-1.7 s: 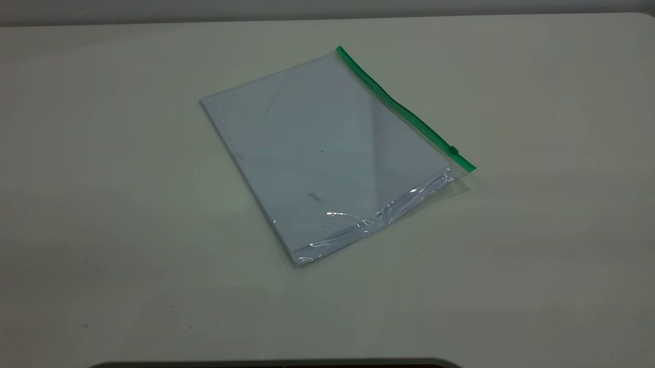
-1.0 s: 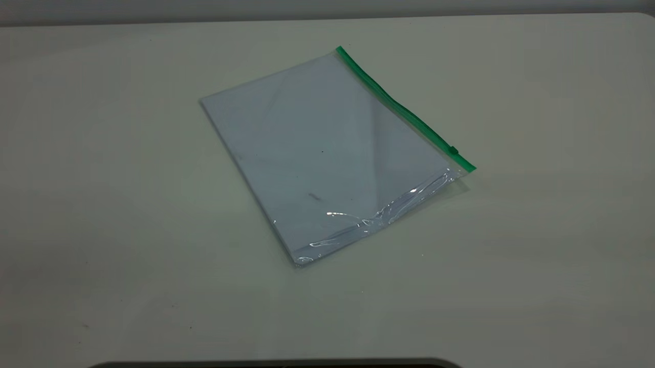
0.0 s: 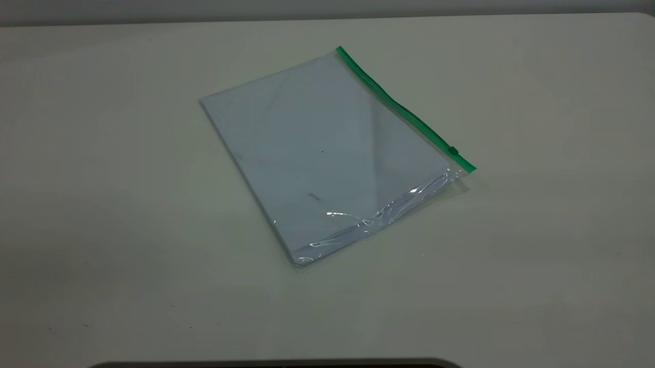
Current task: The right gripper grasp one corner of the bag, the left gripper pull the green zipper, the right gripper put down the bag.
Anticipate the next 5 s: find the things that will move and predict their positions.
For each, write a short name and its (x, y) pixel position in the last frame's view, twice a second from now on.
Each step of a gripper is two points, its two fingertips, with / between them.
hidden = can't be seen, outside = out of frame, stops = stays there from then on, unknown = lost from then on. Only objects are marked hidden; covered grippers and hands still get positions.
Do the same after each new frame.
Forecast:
clear plastic bag with green zipper: (329, 152) (329, 152) (329, 152) (329, 152) (329, 152) (329, 152) (329, 152) (329, 152) (327, 150) (322, 145) (318, 140)
robot's right gripper: outside outside outside (544, 92)/(581, 105) (492, 146)/(516, 165) (472, 162)/(489, 184) (432, 161)/(451, 177) (429, 167)/(444, 180) (428, 173)/(438, 182) (429, 175)/(430, 176) (417, 125)/(417, 125)

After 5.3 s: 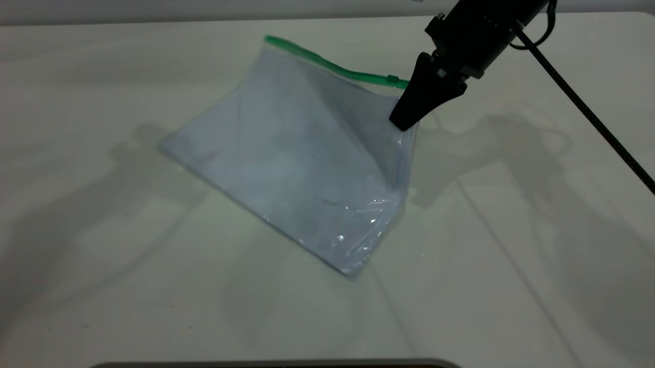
clear plastic bag with green zipper: (303, 148) (292, 163) (278, 169) (269, 166) (268, 166) (267, 167) (269, 165) (270, 164) (277, 162) (288, 157) (299, 152)
robot's left gripper: outside outside (326, 30)/(341, 48) (357, 52)/(365, 75) (368, 65)/(376, 88) (372, 70)/(379, 88) (375, 75)/(378, 82) (375, 75)/(377, 78) (368, 69)/(369, 72) (345, 62)/(347, 65) (301, 54)/(303, 59)
robot's right gripper: (400, 123)/(400, 122) (398, 115)/(398, 114) (385, 134)/(385, 133) (374, 119)/(374, 118) (372, 119)/(372, 118) (372, 118)/(372, 118) (372, 118)/(372, 118) (373, 117)/(374, 117) (388, 107)/(388, 106) (394, 100)/(395, 100) (411, 93)/(411, 93)

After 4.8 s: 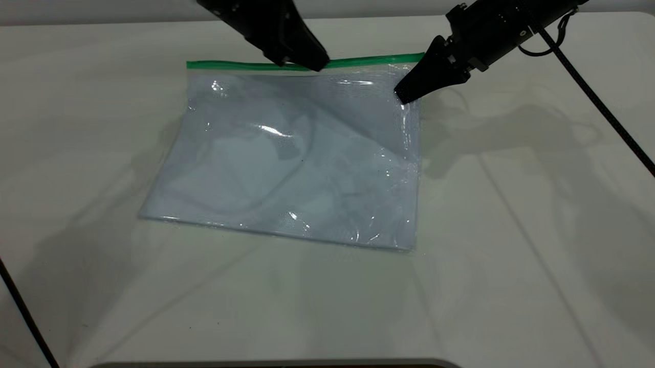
clear plastic bag with green zipper: (294, 152) (304, 151) (314, 151) (312, 152) (304, 156) (303, 157) (303, 157) (303, 157) (306, 154) (315, 147) (325, 141)
robot's left gripper: (320, 56)/(322, 61) (272, 59)/(274, 63) (256, 64)/(259, 70) (292, 39)/(303, 59) (297, 53)/(305, 70) (298, 67)/(306, 83) (304, 69)/(310, 82) (307, 71)/(310, 77) (306, 73)/(307, 76) (302, 68)/(303, 71) (281, 65)/(283, 68)
robot's right gripper: (403, 96)/(404, 95) (419, 96)/(419, 96) (422, 94)/(423, 94) (414, 98)/(414, 98) (405, 98)/(406, 97) (405, 98)/(405, 98) (405, 98)/(405, 98) (405, 98)/(405, 98) (406, 94)/(406, 94) (414, 84)/(414, 83) (430, 77)/(431, 77)

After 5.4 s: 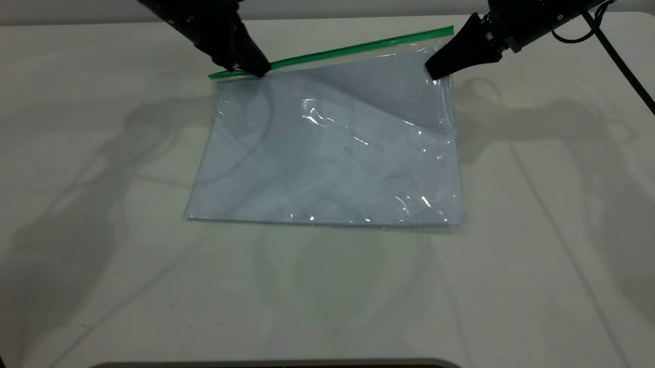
clear plastic bag with green zipper: (332, 137) (337, 136) (341, 144) (340, 156) stops
robot's left gripper: (260, 65)/(261, 68) (219, 71)/(221, 74) (224, 64)/(232, 77) outside outside outside outside outside outside outside outside
robot's right gripper: (433, 70)/(433, 70) (436, 68)/(437, 68) (446, 74)/(452, 68) outside outside outside outside outside outside outside outside

